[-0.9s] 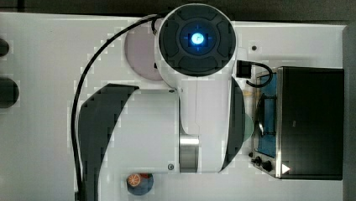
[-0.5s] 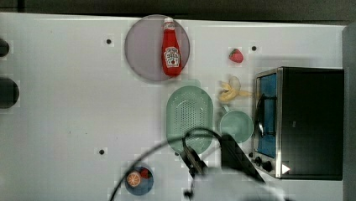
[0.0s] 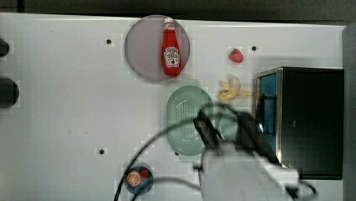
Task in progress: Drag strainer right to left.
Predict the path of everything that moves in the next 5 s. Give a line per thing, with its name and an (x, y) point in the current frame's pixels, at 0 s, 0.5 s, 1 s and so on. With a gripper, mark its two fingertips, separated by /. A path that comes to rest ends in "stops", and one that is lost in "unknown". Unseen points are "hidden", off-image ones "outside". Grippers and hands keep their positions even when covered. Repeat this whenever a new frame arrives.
green oval strainer: (190, 120) (190, 120) (189, 120) (187, 119) (184, 119) (180, 118) (154, 119) (135, 122) (123, 119) (105, 113) (92, 115)
gripper: (226, 161)/(205, 127) (197, 139)/(187, 114) (191, 131)/(187, 108) (186, 132)/(183, 111) (172, 130)/(171, 108) (161, 131)/(160, 109) (137, 131)/(137, 109) (119, 136)/(118, 114) (106, 127)/(107, 105) (92, 122)/(94, 100) (78, 126)/(80, 104)

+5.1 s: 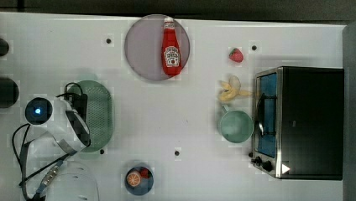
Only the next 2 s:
gripper: (75, 126)/(77, 104) (74, 133)/(76, 110) (87, 131)/(79, 104) (128, 118)/(111, 83) (225, 129)/(211, 93)

